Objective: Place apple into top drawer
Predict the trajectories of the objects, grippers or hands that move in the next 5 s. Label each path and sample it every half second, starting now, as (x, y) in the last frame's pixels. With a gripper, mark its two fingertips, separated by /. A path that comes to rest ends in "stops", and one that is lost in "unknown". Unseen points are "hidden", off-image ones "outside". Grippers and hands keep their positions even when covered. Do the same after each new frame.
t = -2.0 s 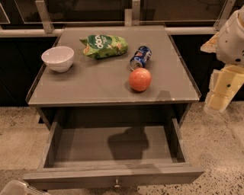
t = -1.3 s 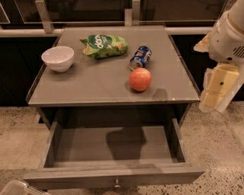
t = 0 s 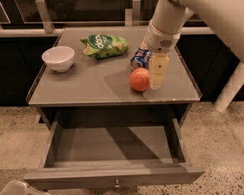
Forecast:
red apple: (140, 80) (140, 80) (140, 80) (138, 84) (136, 86) (136, 85) (138, 83) (143, 85) (144, 96) (143, 112) (142, 119)
robot gripper: (154, 87)/(141, 47) (150, 99)/(137, 61) (148, 103)/(136, 67) (145, 99)/(137, 72) (144, 97)/(137, 74) (144, 95)/(138, 74) (146, 93)/(140, 72) (152, 97)/(145, 73) (153, 109)/(147, 84) (151, 126)/(146, 101) (148, 131)/(144, 108)

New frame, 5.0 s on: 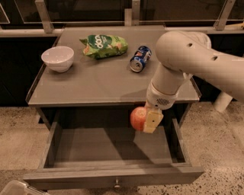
red apple: (142, 119) (136, 123) (128, 136) (127, 135) (129, 140) (133, 147) (136, 154) (145, 145) (148, 142) (149, 146) (150, 149)
robot gripper: (148, 131)/(144, 108) (142, 137)/(139, 112) (135, 152)/(132, 124) (134, 152)/(130, 124) (136, 158)/(133, 129) (139, 166)/(136, 136) (142, 173)/(140, 143) (150, 160)/(148, 135) (152, 156)/(150, 133) (153, 161)/(152, 137) (153, 163)/(153, 140)

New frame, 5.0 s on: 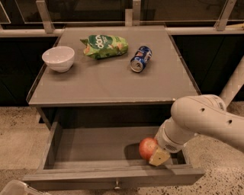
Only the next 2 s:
red apple: (150, 149) (150, 149) (150, 149) (150, 148) (151, 144)
robot gripper: (153, 163)/(153, 140) (153, 163)/(153, 140) (153, 163)/(153, 140) (154, 163)/(154, 138) (155, 161)/(157, 132)

